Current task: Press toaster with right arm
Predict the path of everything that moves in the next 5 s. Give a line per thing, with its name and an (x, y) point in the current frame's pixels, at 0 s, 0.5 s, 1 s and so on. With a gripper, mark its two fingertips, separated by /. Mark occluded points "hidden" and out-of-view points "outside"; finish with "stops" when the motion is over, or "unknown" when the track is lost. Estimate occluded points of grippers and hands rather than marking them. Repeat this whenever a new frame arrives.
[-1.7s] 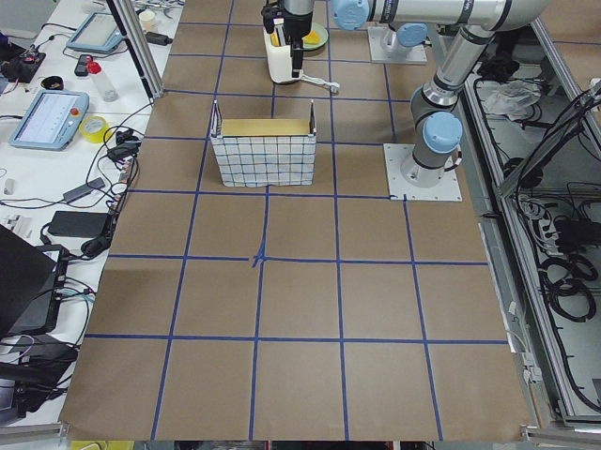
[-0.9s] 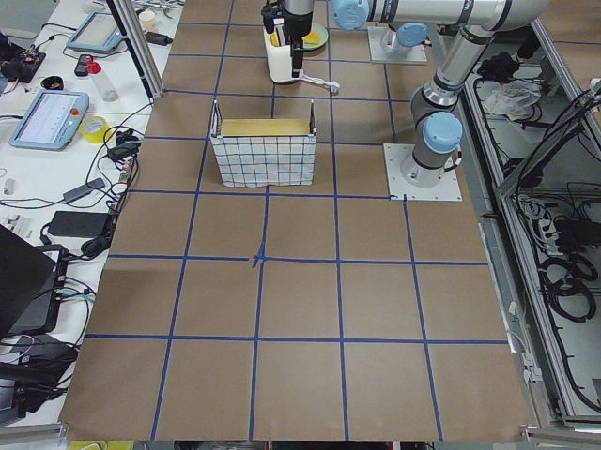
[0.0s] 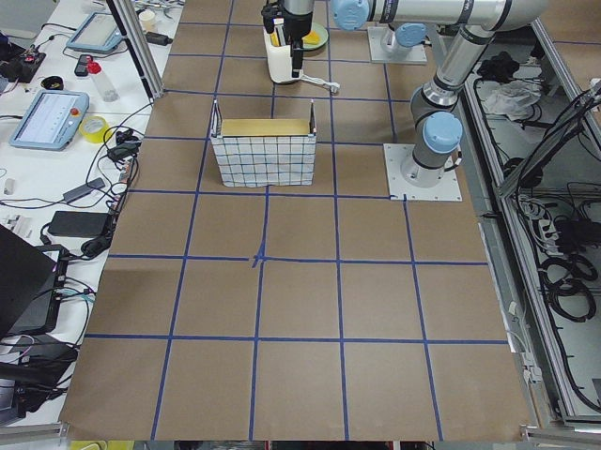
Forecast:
robot's right gripper: outside outside outside outside outside (265, 4)/(265, 4) (267, 10)/(267, 10) (271, 13)/(271, 13) (274, 16)/(274, 16) stops

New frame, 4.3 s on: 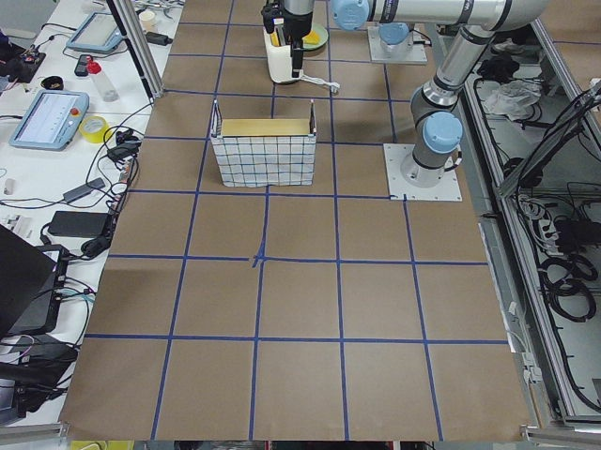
robot's right gripper: (272, 17)/(272, 17) (270, 17)/(270, 17) (273, 21)/(273, 21) (274, 24)/(274, 24) (276, 27)/(276, 27) (278, 29)/(278, 29) (279, 31)/(279, 31) (278, 29)/(278, 29) (277, 20)/(277, 20) outside outside

